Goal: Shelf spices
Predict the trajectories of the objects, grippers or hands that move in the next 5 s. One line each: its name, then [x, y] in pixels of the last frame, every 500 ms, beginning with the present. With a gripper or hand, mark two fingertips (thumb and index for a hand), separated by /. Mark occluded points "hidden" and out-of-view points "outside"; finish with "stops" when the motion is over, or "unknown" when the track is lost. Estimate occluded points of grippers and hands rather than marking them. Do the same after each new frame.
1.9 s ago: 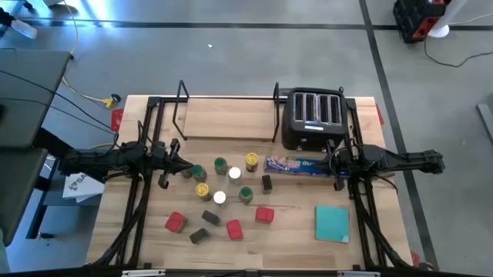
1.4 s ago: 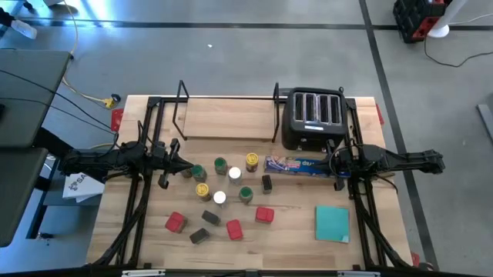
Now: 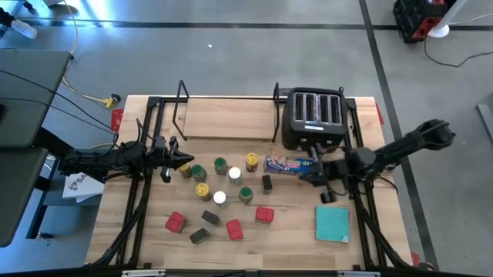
yellow-lidded spice jar: [252, 162] [252, 162] [252, 162] [252, 162] [252, 162] [252, 162] [252, 162] [252, 162] [257, 136] [266, 93] [261, 99]
robot's right gripper: [297, 178]/[297, 178] [258, 178]/[258, 178] [251, 168]/[251, 167] [252, 164]/[249, 151] [251, 169]/[247, 154] [249, 166]/[245, 151] [252, 168]/[247, 154] [252, 169]/[248, 157] [246, 152]/[245, 141] [259, 94]/[265, 87] [256, 100]/[261, 94]

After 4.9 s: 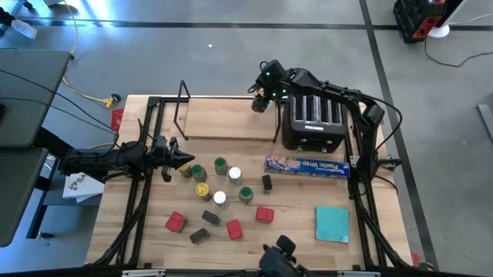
human hand: outside outside [280, 262]/[290, 255] [282, 258]/[292, 250] [284, 254]/[293, 245] [284, 252]/[295, 243] [285, 252]/[296, 241] [286, 253]/[298, 241] outside outside outside
robot's right gripper: [255, 100]/[261, 94] [255, 102]/[260, 94] [254, 97]/[258, 87] [259, 102]/[262, 93] [260, 103]/[263, 93] [262, 102]/[265, 92] [262, 101]/[266, 89] [259, 99]/[261, 84] [245, 161]/[239, 145] [263, 183]/[258, 166] [269, 185]/[270, 168]

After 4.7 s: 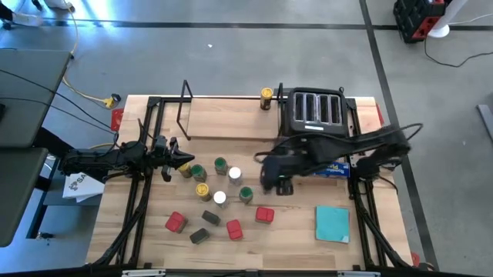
robot's right gripper: [271, 176]/[271, 158] [254, 196]/[252, 178] [211, 195]/[208, 177] [201, 198]/[201, 181] [199, 202]/[197, 186] [198, 202]/[196, 186] [197, 203]/[195, 186] [196, 197]/[195, 181] stops

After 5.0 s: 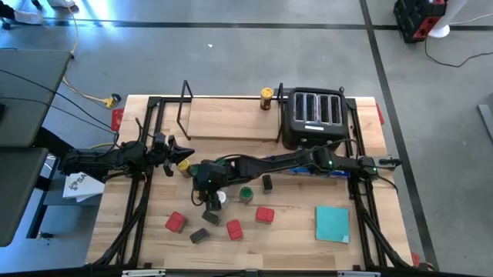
yellow-lidded spice jar: [203, 192] hidden hidden hidden [260, 121] [263, 117] [263, 118] [263, 118] [264, 118] [265, 115] [267, 113]
robot's right gripper: [197, 196]/[196, 185] [204, 181]/[202, 168] [232, 154]/[231, 142] [247, 141]/[247, 131] [253, 120]/[258, 111] [258, 119]/[263, 111] [257, 119]/[262, 110] [257, 121]/[262, 112] [257, 121]/[263, 111] [258, 115]/[264, 104] [259, 105]/[266, 93]

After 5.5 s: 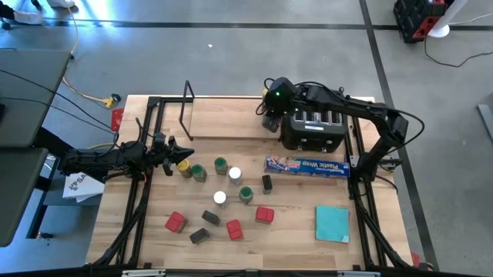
yellow-lidded spice jar: [185, 168] [185, 168] [185, 168] [185, 168] [185, 168] [185, 168] [185, 168] [185, 168] [185, 168] [185, 168] [197, 154]
robot's left gripper: [194, 151]/[194, 151] [194, 151]/[194, 151] [194, 151]/[194, 151] [193, 148]/[193, 148] [185, 147]/[185, 147] [188, 146]/[188, 146] [184, 153]/[184, 154] [175, 157]/[175, 171] [187, 157]/[186, 173] [184, 159]/[184, 172] [192, 144]/[192, 155]
robot's right gripper: [264, 115]/[267, 110] [267, 110]/[267, 109] [266, 101]/[266, 101] [244, 140]/[244, 139] [210, 162]/[210, 160] [238, 162]/[238, 157] [252, 176]/[251, 172] [251, 177]/[251, 173] [251, 177]/[251, 173] [252, 177]/[252, 173] [264, 177]/[264, 172]

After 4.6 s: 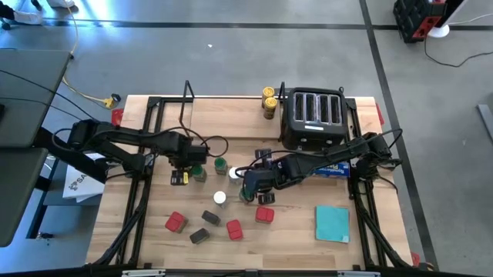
yellow-lidded spice jar: [185, 168] [200, 151] [223, 130] [247, 109] [254, 110] [256, 118] [254, 120] stops
robot's left gripper: [183, 160]/[182, 171] [197, 138]/[199, 150] [231, 118]/[231, 128] [238, 112]/[239, 122] [246, 111]/[247, 122] [252, 109]/[254, 119] [253, 110]/[255, 122] [247, 103]/[249, 117] [204, 99]/[209, 114] [173, 114]/[180, 127] [163, 118]/[170, 130]
robot's right gripper: [254, 178]/[253, 173] [269, 172]/[269, 168] [281, 157]/[283, 153] [283, 161]/[285, 157] [282, 156]/[284, 152] [282, 147]/[284, 142] [282, 147]/[284, 143] [276, 146]/[278, 141] [257, 126]/[257, 122] [243, 115]/[244, 109] [247, 119]/[251, 105]

